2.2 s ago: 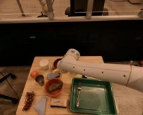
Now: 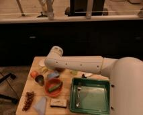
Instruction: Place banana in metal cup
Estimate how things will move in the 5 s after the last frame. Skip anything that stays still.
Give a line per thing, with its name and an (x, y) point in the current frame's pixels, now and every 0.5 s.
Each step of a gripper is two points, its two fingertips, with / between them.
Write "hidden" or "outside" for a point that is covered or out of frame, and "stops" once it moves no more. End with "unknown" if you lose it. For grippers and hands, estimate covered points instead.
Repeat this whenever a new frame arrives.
pale yellow banana: (44, 70) (42, 71) (40, 71) (39, 72) (37, 74) (34, 75) (31, 75) (28, 75) (27, 76) (27, 76) (29, 77)
robot's right gripper: (47, 67)/(47, 66) (46, 67)/(46, 67) (45, 68)/(44, 67) (43, 68)/(42, 67) (41, 68)/(40, 68) (38, 69)/(38, 68) (36, 72)/(36, 71) (33, 73)/(33, 72) (32, 73)/(31, 72) (31, 74)/(31, 73) (33, 75)/(33, 74)

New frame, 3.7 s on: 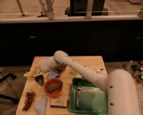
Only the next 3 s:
pale yellow banana: (27, 75) (27, 76) (27, 77) (30, 77) (31, 77) stops
robot's right gripper: (32, 73)/(32, 72) (31, 74)/(31, 73) (32, 75)/(32, 74) (34, 76)/(34, 75) (35, 75)/(35, 74) (35, 76)/(35, 73) (35, 81)/(35, 69)

